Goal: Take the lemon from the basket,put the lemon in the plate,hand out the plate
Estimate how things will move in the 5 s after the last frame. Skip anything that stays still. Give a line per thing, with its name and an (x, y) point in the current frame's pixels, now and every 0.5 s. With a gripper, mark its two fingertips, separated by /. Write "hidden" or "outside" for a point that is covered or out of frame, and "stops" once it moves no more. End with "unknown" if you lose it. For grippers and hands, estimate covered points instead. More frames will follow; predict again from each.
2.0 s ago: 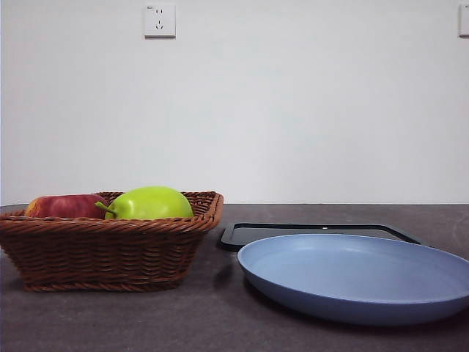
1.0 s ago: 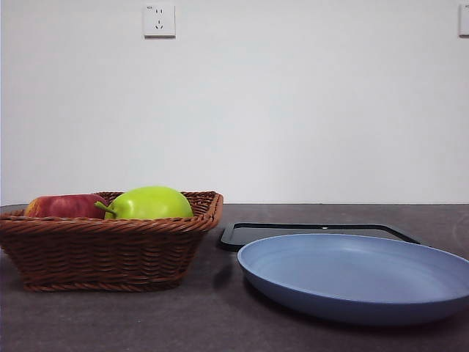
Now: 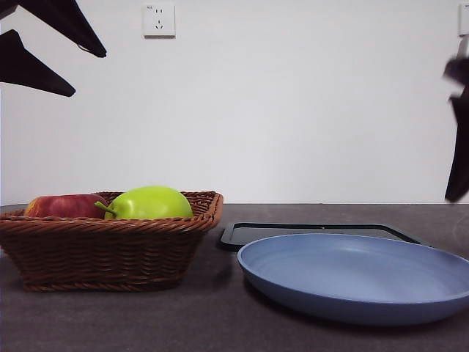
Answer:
blue plate: (359, 278) (359, 276) (364, 252) (379, 170) (380, 168) (380, 168) (378, 186) (371, 183) (367, 180) (354, 202) (326, 198)
yellow lemon: hidden hidden hidden hidden hidden (158, 114) (221, 37) (313, 120) (358, 154) (378, 183) (323, 188)
left gripper: (73, 93)/(104, 54) (72, 94)/(105, 54) (77, 104)/(113, 70) (111, 147)/(151, 135) (118, 192)/(152, 187) (130, 159)/(168, 155) (198, 53)/(247, 27) (285, 130)/(348, 118) (324, 165)/(399, 156) (270, 88)/(327, 58) outside
right gripper: (449, 200)/(468, 216) (420, 262)/(466, 284) (443, 239)/(454, 252) (464, 158)/(468, 172) (467, 155)/(468, 169) (466, 155)/(468, 169) (463, 175)/(468, 188) (458, 174)/(468, 188) (456, 174)/(468, 188) (443, 194)/(454, 207) (387, 194)/(395, 201)

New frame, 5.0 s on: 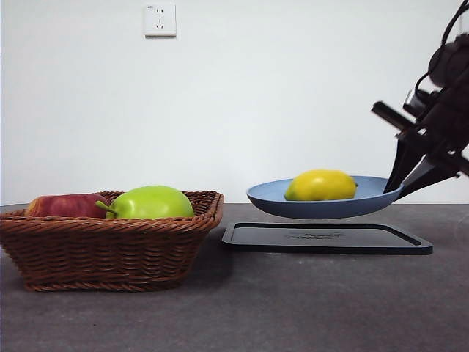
blue plate: (325, 197) (322, 226) stops
yellow lemon: (321, 188) (315, 216) stops
right gripper: (385, 194)/(392, 201) (378, 223)/(389, 229) (377, 173)/(407, 188) outside outside outside outside outside outside outside outside

